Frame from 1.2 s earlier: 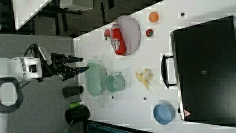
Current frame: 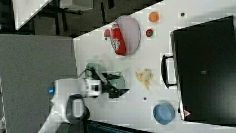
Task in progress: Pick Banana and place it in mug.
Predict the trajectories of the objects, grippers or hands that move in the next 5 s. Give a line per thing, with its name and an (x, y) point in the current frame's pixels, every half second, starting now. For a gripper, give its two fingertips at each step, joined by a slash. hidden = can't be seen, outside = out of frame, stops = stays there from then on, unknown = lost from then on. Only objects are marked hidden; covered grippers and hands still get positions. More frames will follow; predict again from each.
yellow peeled toy banana: (145, 77) (145, 78) (145, 78) (145, 78) (139, 78) (114, 84) (89, 89) (85, 90) (96, 87) (105, 86) (108, 84)
black robot gripper: (121, 77)/(129, 90) (130, 76)/(137, 86) (138, 75)/(145, 83) (142, 75)/(148, 80) (135, 76)/(140, 79) (111, 81)/(116, 84) (86, 86)/(92, 90) (83, 87)/(88, 90) (94, 84)/(99, 88) (97, 81)/(102, 87) (87, 78)/(93, 89)

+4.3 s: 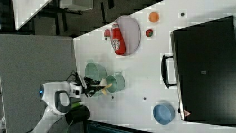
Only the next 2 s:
yellow peeled toy banana: (103, 86) (107, 85) (110, 84) (114, 82) (114, 82)
black robot gripper: (101, 82)/(105, 87) (91, 79)/(96, 88) (81, 76)/(87, 90) (71, 74)/(77, 91) (76, 75)/(84, 94)

